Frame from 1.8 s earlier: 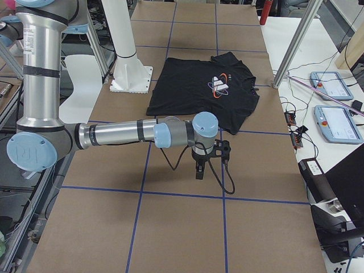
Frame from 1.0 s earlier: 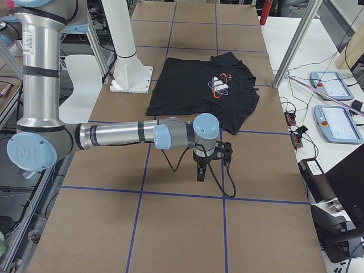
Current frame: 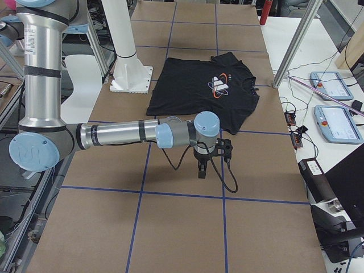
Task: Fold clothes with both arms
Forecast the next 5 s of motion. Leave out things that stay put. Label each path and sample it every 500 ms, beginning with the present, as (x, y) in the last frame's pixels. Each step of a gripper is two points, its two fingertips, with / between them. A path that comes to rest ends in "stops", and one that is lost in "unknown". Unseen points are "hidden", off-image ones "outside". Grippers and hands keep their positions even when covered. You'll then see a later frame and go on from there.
robot's right gripper: (202, 157)/(201, 176) (203, 151)/(205, 167) (214, 142)/(216, 157) (223, 134)/(223, 147) (234, 127)/(235, 139) (239, 125)/(241, 134) (237, 126)/(239, 136) (234, 129)/(235, 138) (232, 131)/(233, 138) (233, 134)/(233, 134) (232, 120)/(232, 120)

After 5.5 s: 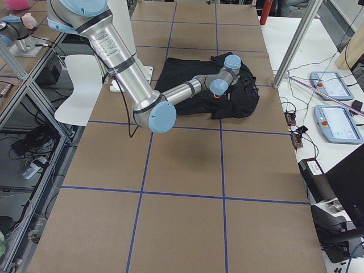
robot's left gripper: (212, 2)/(208, 6) (212, 2)/(208, 6) (213, 5)/(209, 8) (219, 17)/(215, 20) (227, 37)/(224, 40) (229, 48)/(227, 52) (229, 51)/(228, 53) stops
robot's right gripper: (228, 99)/(228, 100) (230, 96)/(230, 96) (229, 94)/(229, 94) (228, 88)/(228, 95) (221, 84)/(220, 95) (212, 88)/(211, 100) stops

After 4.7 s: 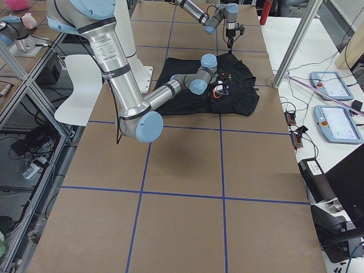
robot's left gripper: (229, 54)/(229, 54) (232, 52)/(232, 52) (234, 55)/(234, 55) (237, 62)/(237, 62) (236, 60)/(236, 61) (222, 50)/(223, 50) (217, 50)/(218, 50) (214, 52)/(216, 52) stops
robot's right gripper: (211, 90)/(209, 102) (211, 89)/(209, 101) (210, 91)/(208, 103) (210, 92)/(208, 103) (210, 92)/(208, 104) (198, 94)/(192, 105) (172, 98)/(164, 108) (159, 106)/(151, 115) (155, 109)/(147, 117) stops

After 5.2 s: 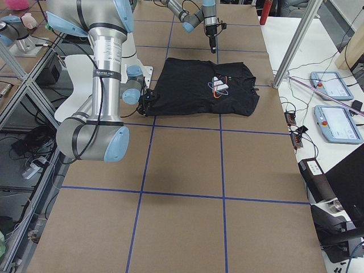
black printed T-shirt: (204, 88) (203, 88) (203, 89) (202, 89) (202, 89) (202, 89) (202, 89) (202, 89) (200, 87) (198, 86) (197, 86)
robot's left gripper: (212, 54)/(214, 54) (212, 54)/(213, 54) (207, 54)/(209, 55) (188, 56)/(192, 58) (174, 60)/(177, 65) (168, 58)/(171, 63) (166, 60)/(168, 64) (165, 62)/(166, 63) (164, 60)/(164, 61) (163, 57)/(163, 57) (160, 53)/(160, 53)
robot's right gripper: (152, 110)/(146, 116) (150, 113)/(148, 115) (147, 112)/(147, 112) (146, 111)/(146, 111) (146, 111)/(146, 111) (146, 111)/(146, 112) (146, 112)/(146, 112) (146, 112)/(146, 112) (146, 111)/(146, 111) (147, 109)/(146, 110) (146, 107)/(146, 107)

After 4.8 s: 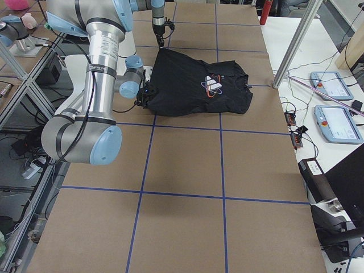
black printed T-shirt: (197, 85) (198, 86) (201, 86) (208, 86) (213, 86) (218, 86) (221, 86) stops
robot's left gripper: (161, 52)/(161, 52) (161, 56)/(161, 57) (170, 54)/(170, 54) (185, 46)/(185, 47) (202, 48)/(203, 48) (217, 51)/(217, 51) (227, 53)/(228, 53) (232, 50)/(235, 52) (234, 48)/(237, 50) stops
robot's right gripper: (146, 107)/(146, 108) (146, 107)/(146, 107) (153, 107)/(153, 107) (175, 102)/(175, 102) (202, 102)/(202, 102) (218, 107)/(218, 107) (233, 110)/(232, 110) (244, 101)/(238, 106) (230, 96)/(221, 105) (209, 97)/(198, 105) (200, 100)/(190, 108)

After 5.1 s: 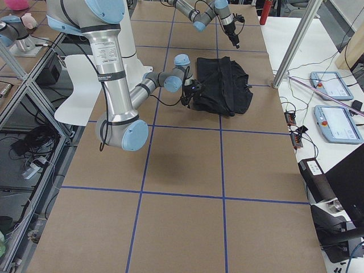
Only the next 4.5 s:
black printed T-shirt: (222, 86) (222, 86) (222, 86) (222, 86) (222, 86) (222, 86) (222, 86) (221, 88) (219, 89) (203, 93)
robot's right gripper: (198, 100)/(188, 108) (192, 101)/(185, 107) (190, 101)/(184, 107) (192, 100)/(186, 107) (193, 100)/(189, 106) (193, 99)/(190, 106) (195, 100)/(192, 106) (196, 103)/(195, 103) (190, 103)/(190, 104) (165, 97)/(165, 97)

